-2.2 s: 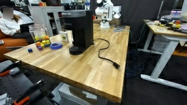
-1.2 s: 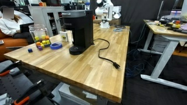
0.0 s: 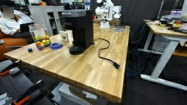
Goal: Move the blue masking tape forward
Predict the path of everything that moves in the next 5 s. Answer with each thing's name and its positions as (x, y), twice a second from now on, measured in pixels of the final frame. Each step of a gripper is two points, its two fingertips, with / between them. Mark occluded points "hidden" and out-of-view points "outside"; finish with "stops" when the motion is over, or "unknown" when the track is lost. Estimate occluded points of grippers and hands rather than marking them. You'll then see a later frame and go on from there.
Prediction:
gripper: outside outside outside outside (50, 5)/(47, 5) (50, 5)/(47, 5) (48, 9)/(45, 8) (51, 17)/(49, 17) (51, 17)/(49, 17) (48, 18)/(48, 16) (47, 23)/(48, 21)

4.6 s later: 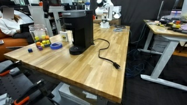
gripper: (47, 18)/(48, 17) (46, 24)/(47, 23) (46, 31)/(47, 29) (47, 31)/(47, 29) (52, 36)/(52, 33) (53, 40)/(53, 37) (53, 41)/(53, 37) (53, 40)/(53, 37) (50, 42)/(51, 38) (50, 45)/(51, 41) (53, 50)/(54, 45)

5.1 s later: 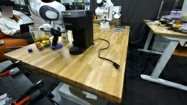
blue masking tape roll: (56, 46) (56, 46) (57, 46) (57, 45) (53, 44) (49, 42) (43, 43) (38, 43) (44, 43) (45, 44) (47, 43)
gripper: (54, 50)/(56, 46) (56, 50)/(57, 46) (56, 50)/(57, 48) (57, 48)/(57, 47) (54, 45)/(54, 45) (47, 45)/(48, 44) (41, 45)/(41, 44) (33, 47)/(35, 46) (37, 46)/(39, 45) (38, 46)/(40, 45) (39, 46)/(41, 45)

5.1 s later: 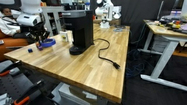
blue masking tape roll: (48, 43) (48, 42) (49, 42) (51, 48) (50, 51) (49, 52) (49, 53) (52, 52) (53, 56) stops
gripper: (40, 45)/(43, 44) (41, 44)/(43, 44) (41, 45)/(44, 44) (43, 50)/(45, 50) (42, 51)/(45, 51) (41, 52)/(44, 52) (41, 52)/(43, 53) (44, 51)/(46, 51) (45, 57)/(47, 57) (44, 57)/(48, 57) (39, 56)/(50, 58)

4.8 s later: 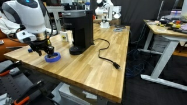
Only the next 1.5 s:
gripper: (41, 56)/(49, 58) (39, 53)/(52, 55) (37, 44)/(50, 44) (35, 43)/(49, 44)

